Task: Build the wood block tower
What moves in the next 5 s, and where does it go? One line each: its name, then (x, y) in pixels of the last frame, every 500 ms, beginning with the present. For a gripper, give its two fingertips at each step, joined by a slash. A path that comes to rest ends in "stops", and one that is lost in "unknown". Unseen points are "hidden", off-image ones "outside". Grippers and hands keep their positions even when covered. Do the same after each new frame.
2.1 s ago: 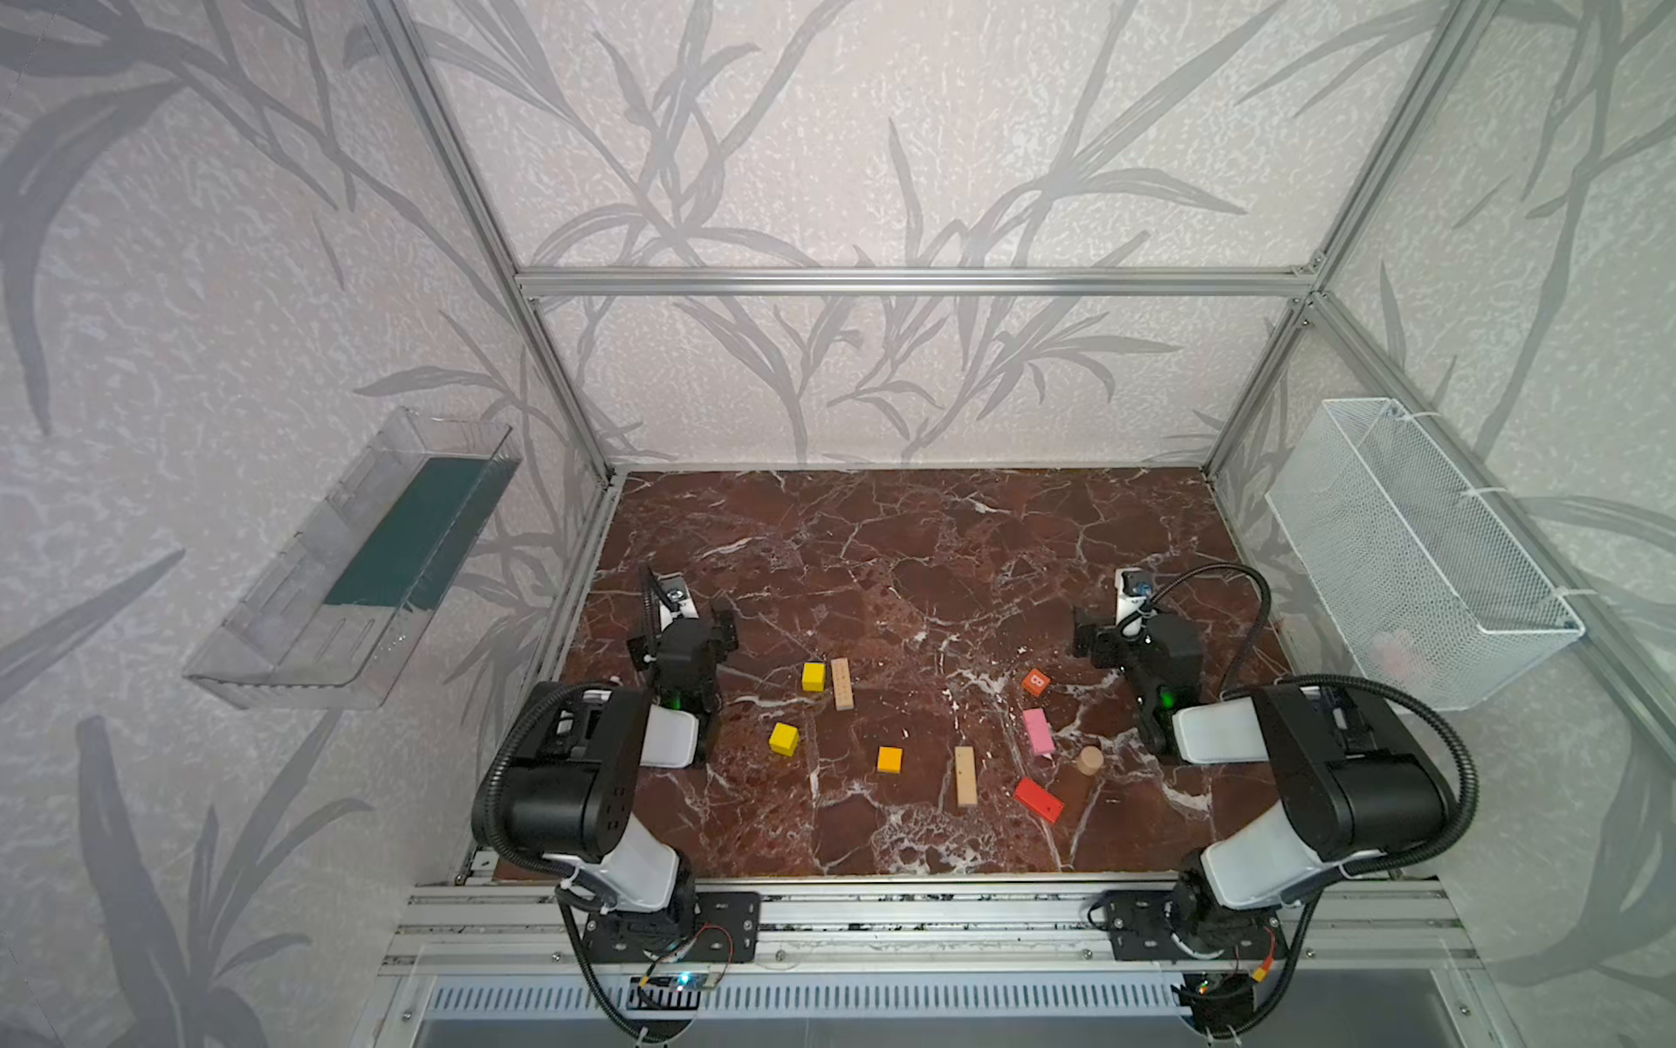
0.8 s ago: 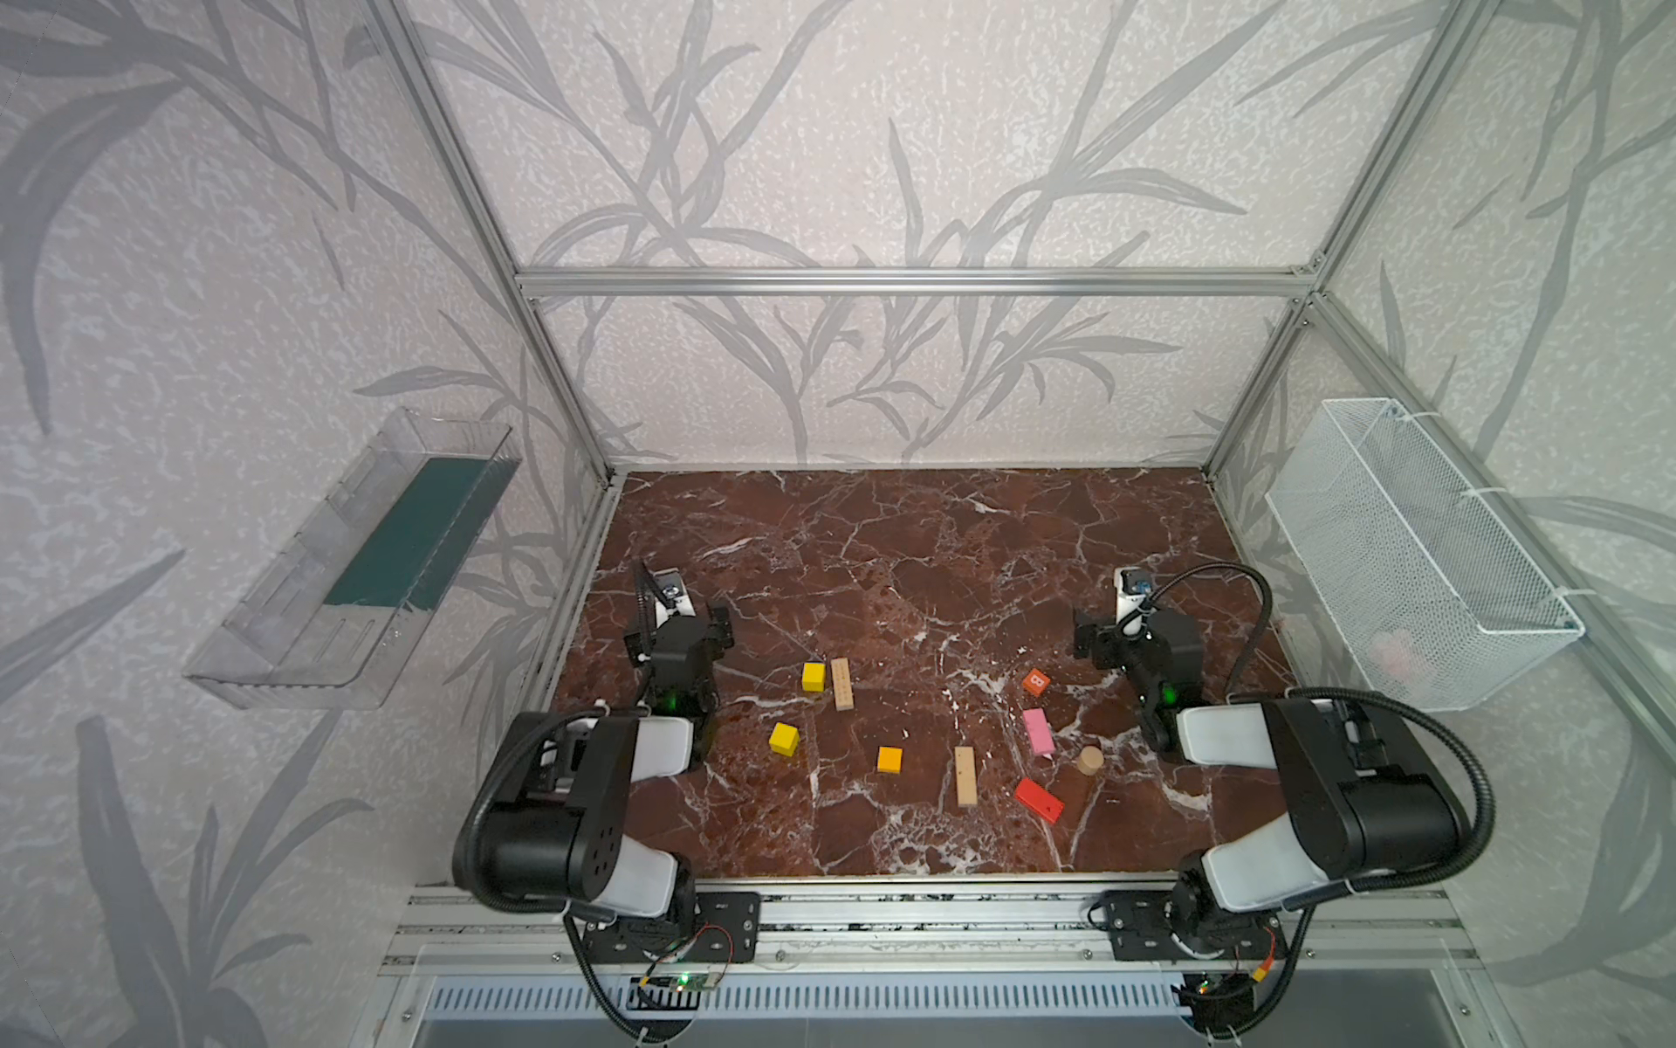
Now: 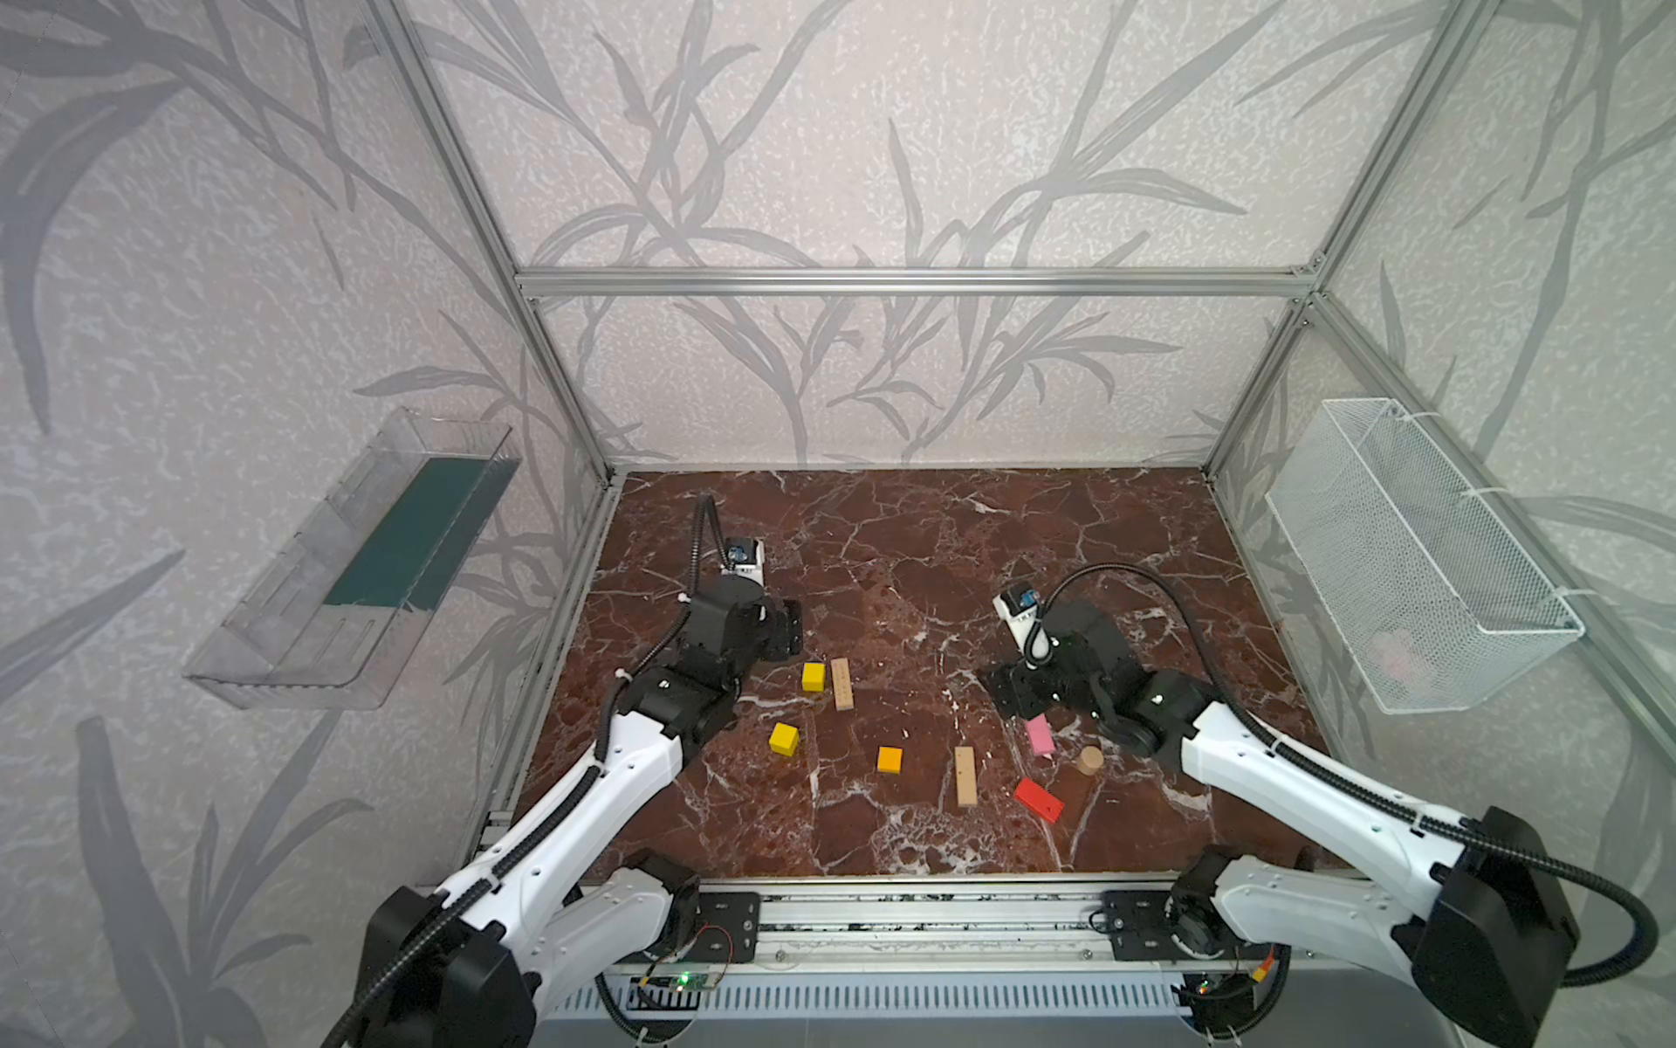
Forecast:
robot's left gripper: (741, 599)/(796, 601) (754, 631)/(808, 633) (758, 643)/(812, 646) stops
robot's right gripper: (979, 673)/(1026, 646) (966, 749)/(1013, 722) (958, 786)/(1005, 761) (944, 811)/(984, 791) (914, 815)/(939, 804) (909, 783)/(939, 770) (933, 766)/(992, 747) (922, 781)/(980, 757) (918, 780)/(978, 758) stops

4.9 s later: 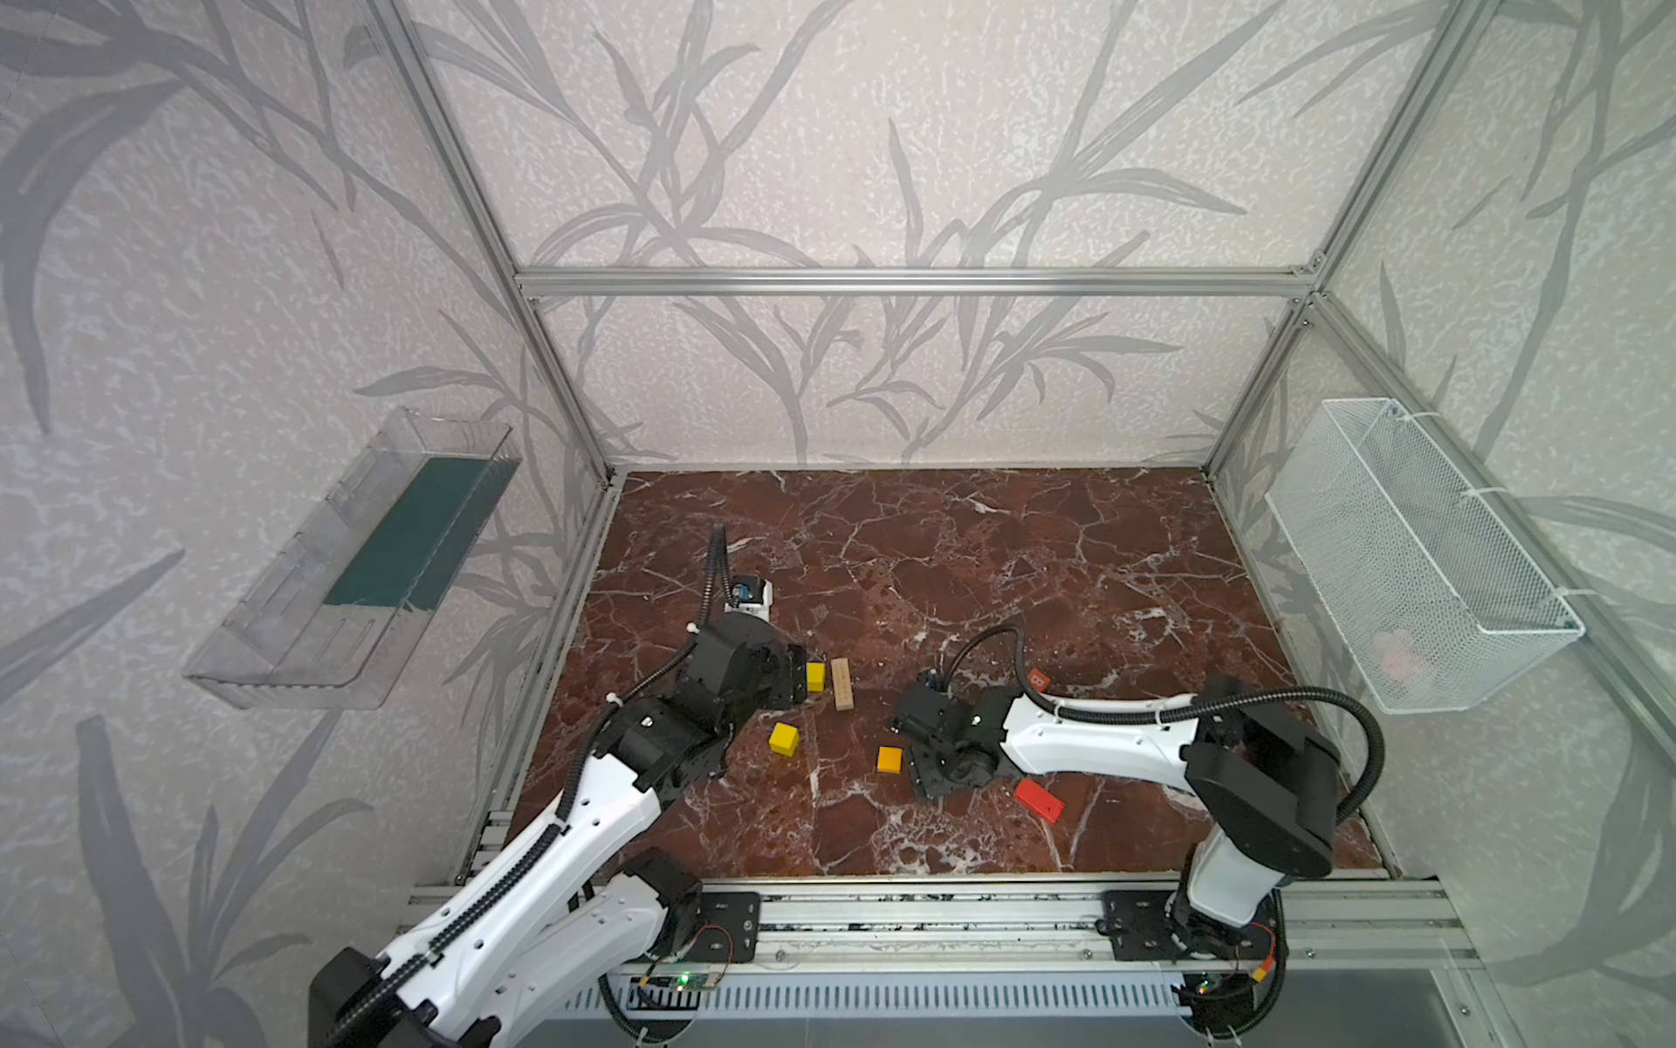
robot's right gripper: (919, 778)/(967, 763) (903, 727)/(952, 714) (888, 680)/(934, 671) (891, 673)/(936, 664) (892, 653)/(937, 647) (891, 654)/(939, 647) (893, 652)/(939, 647) (889, 651)/(942, 648) (886, 649)/(946, 647) (880, 641)/(925, 635) (841, 647)/(875, 636)

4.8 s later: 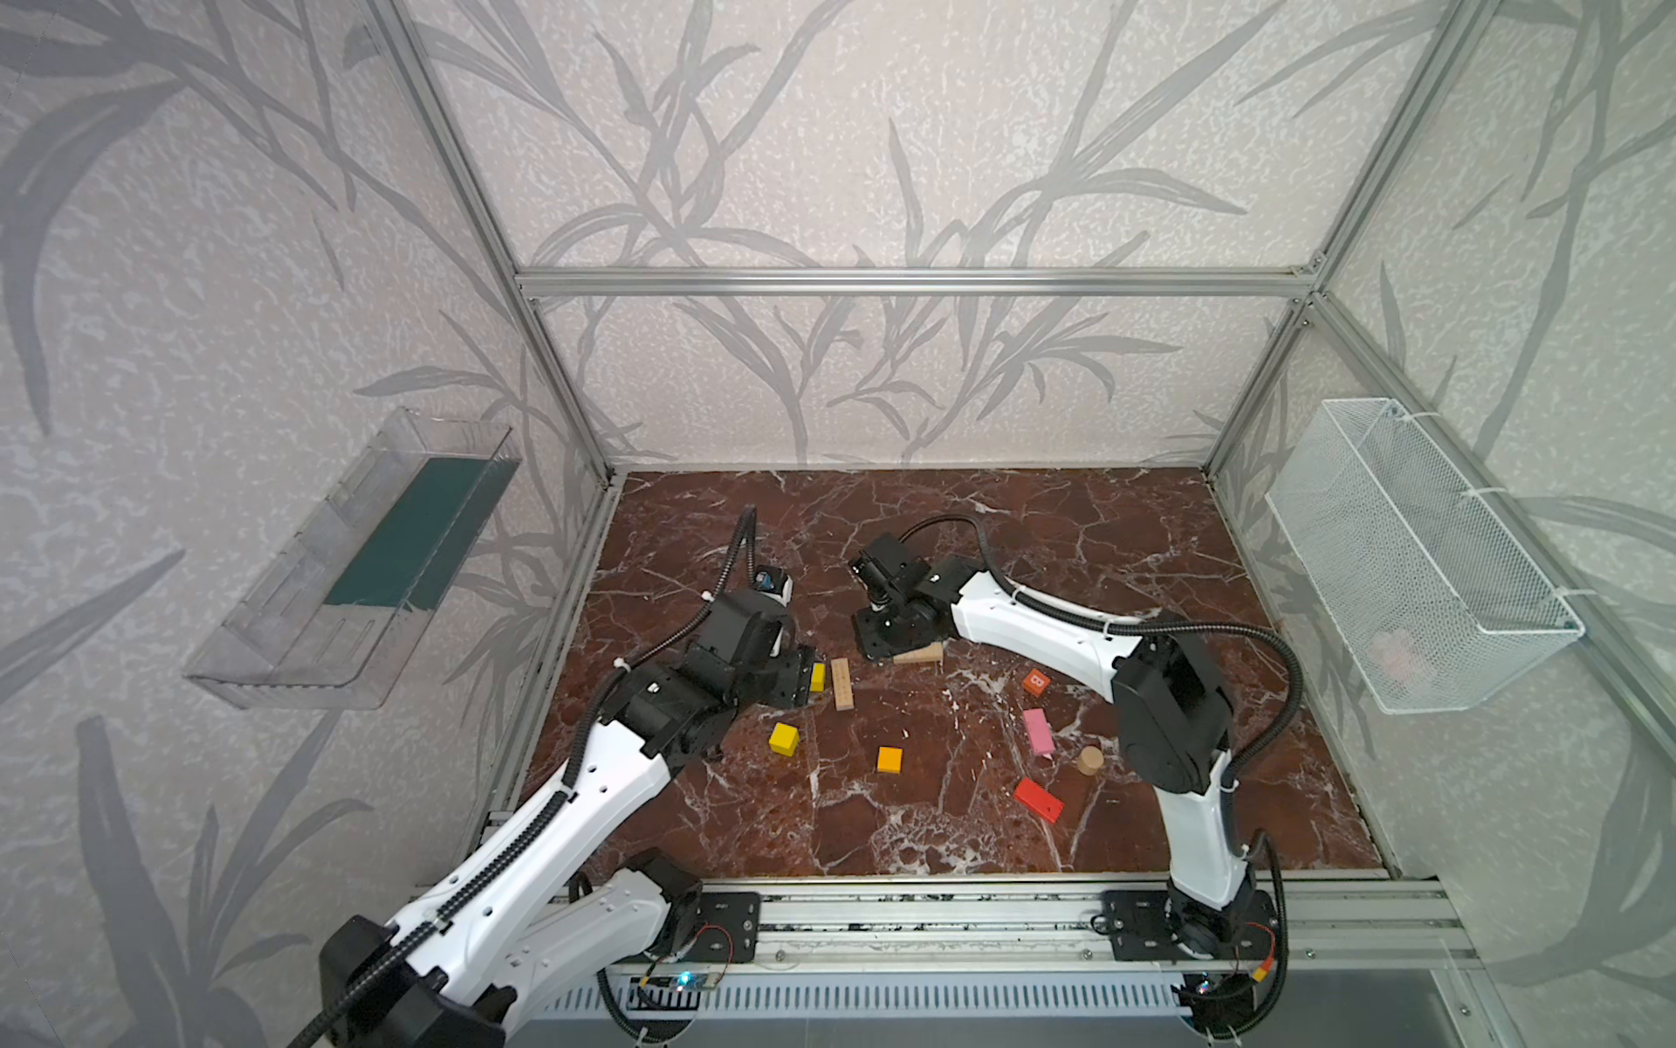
robot's right gripper: (858, 645)/(889, 637) (833, 660)/(866, 647) (822, 668)/(856, 654) (827, 673)/(859, 660) (836, 672)/(866, 659) (846, 676)/(874, 664) (839, 672)/(885, 647) (846, 705)/(883, 659) stops

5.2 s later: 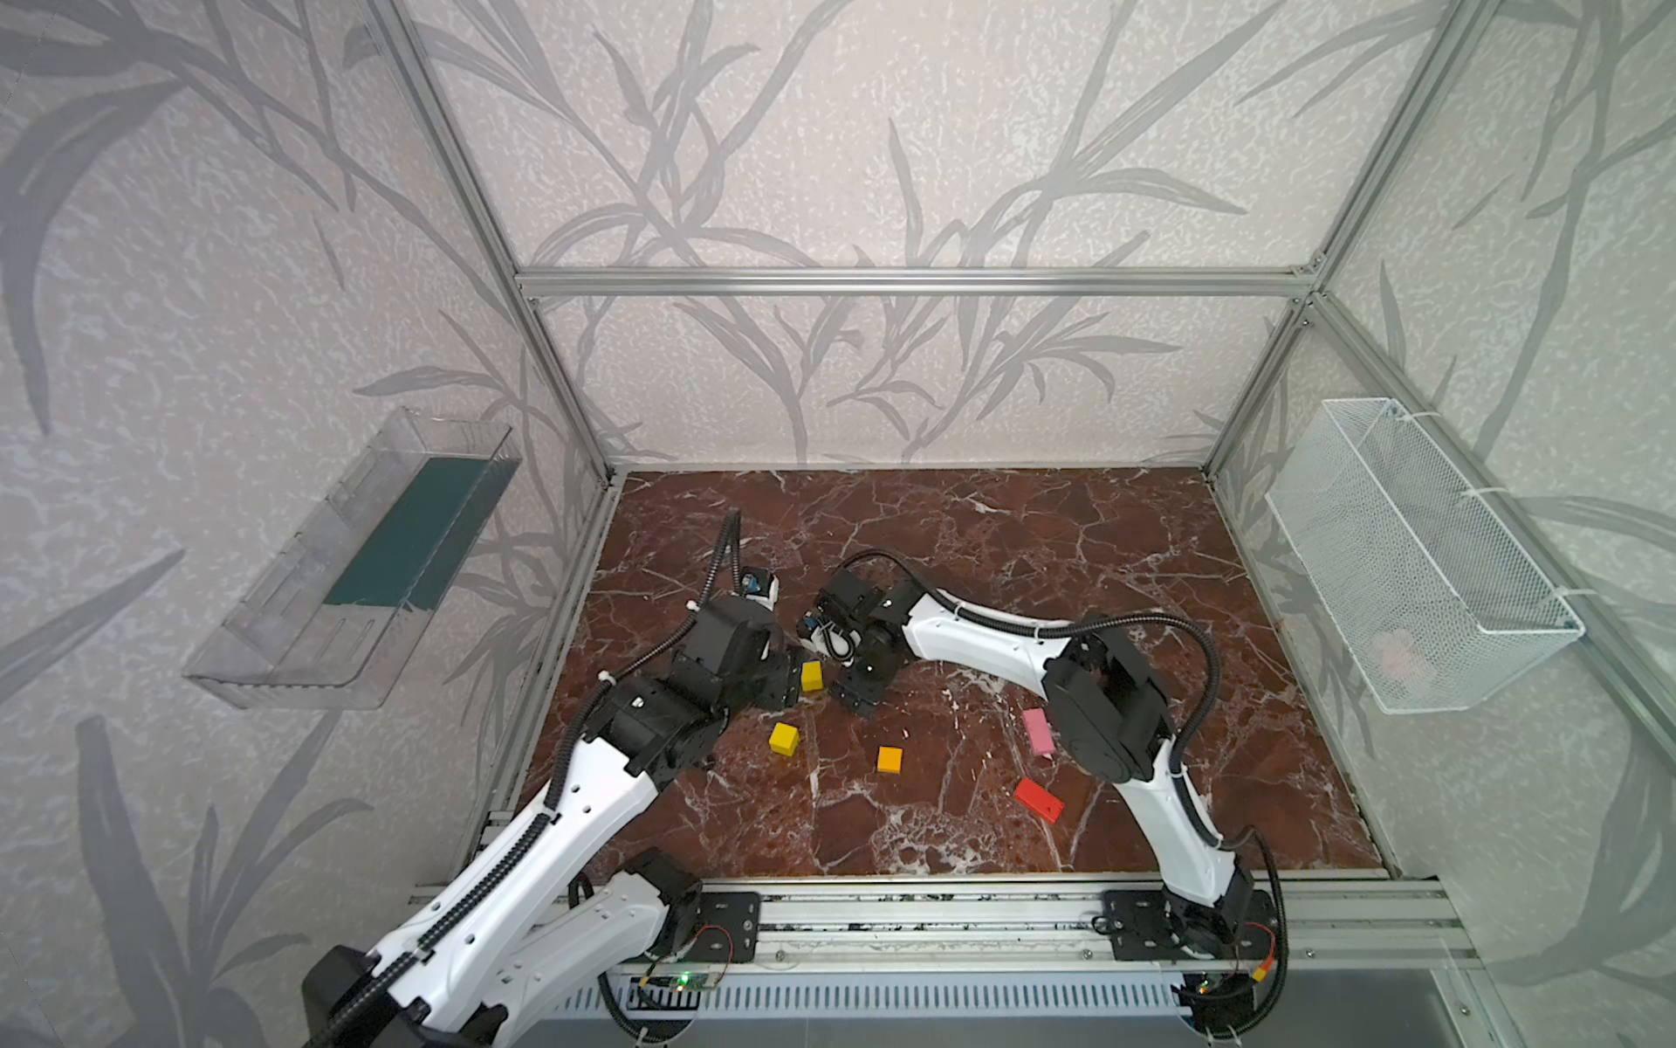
robot's right gripper: (845, 708)/(869, 666) (843, 701)/(870, 664) (863, 677)/(903, 648) (896, 703)/(941, 685) (894, 688)/(941, 679) (899, 684)/(945, 679) (898, 678)/(944, 674) stops

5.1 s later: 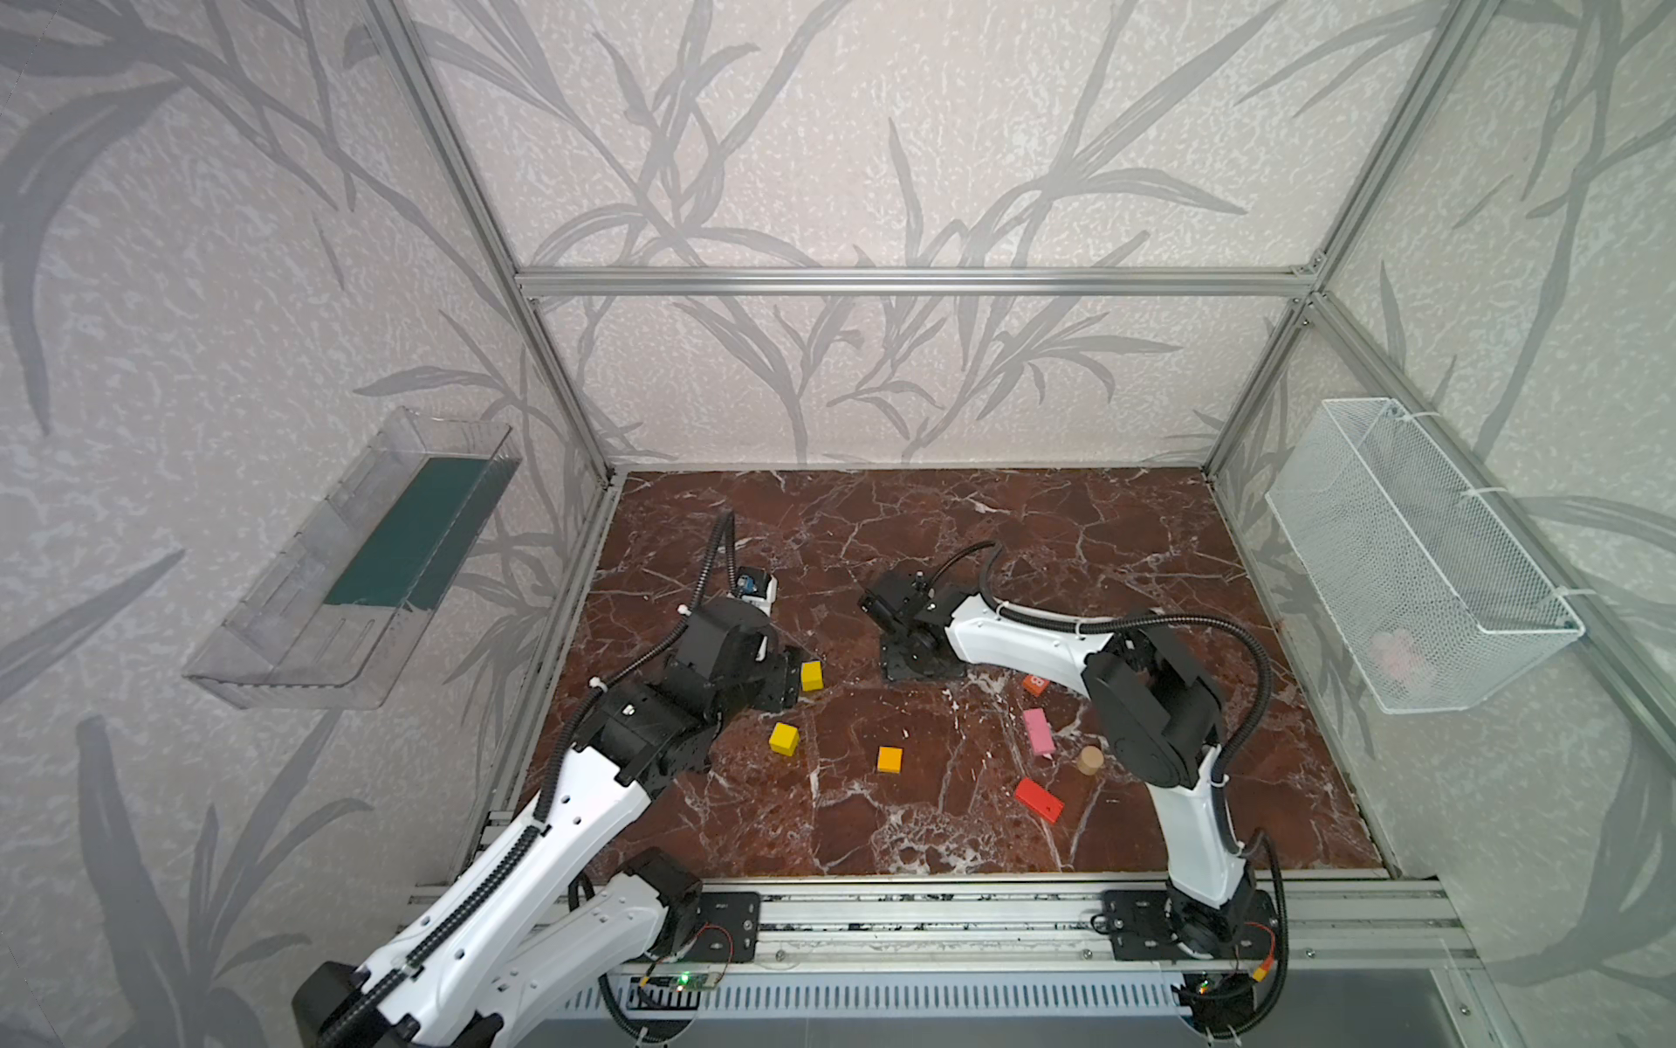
robot's left gripper: (744, 644)/(798, 654) (744, 644)/(798, 654) (743, 644)/(797, 653) (775, 652)/(801, 655) (843, 691)/(844, 691) (879, 712)/(880, 712) (898, 700)/(899, 700) (905, 693)/(906, 693) stops
robot's right gripper: (895, 665)/(942, 664) (889, 668)/(947, 667) (883, 658)/(944, 659) (902, 638)/(965, 640) (972, 663)/(973, 663) (978, 663)/(979, 663) (997, 663)/(998, 663) (1013, 654)/(1014, 654) stops

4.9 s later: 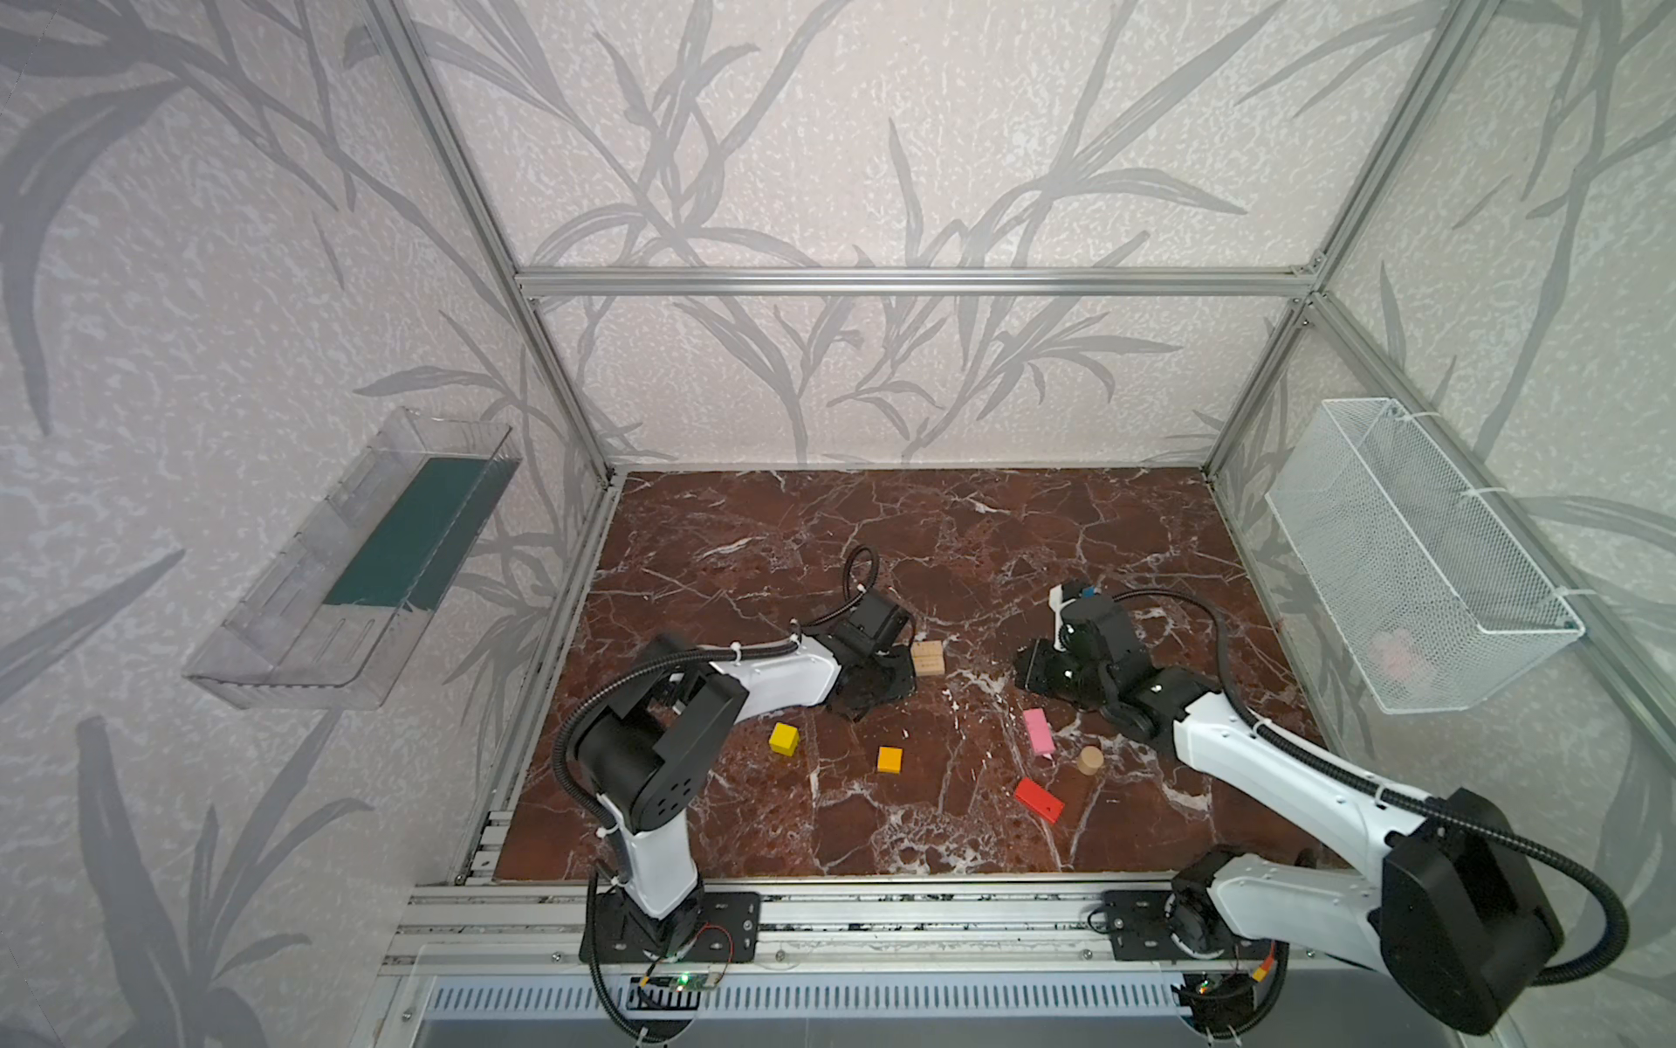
robot's left gripper: (899, 684)/(900, 684) (897, 682)/(897, 681) (897, 678)/(898, 677) (894, 682)/(895, 682) (878, 681)/(879, 681) (867, 689)/(868, 689) stops
robot's right gripper: (1014, 660)/(1015, 660) (1014, 659)/(1015, 659) (1013, 659)/(1014, 660) (1005, 664)/(1006, 665) (969, 692)/(971, 692) (952, 698)/(953, 699) (940, 687)/(941, 687) stops

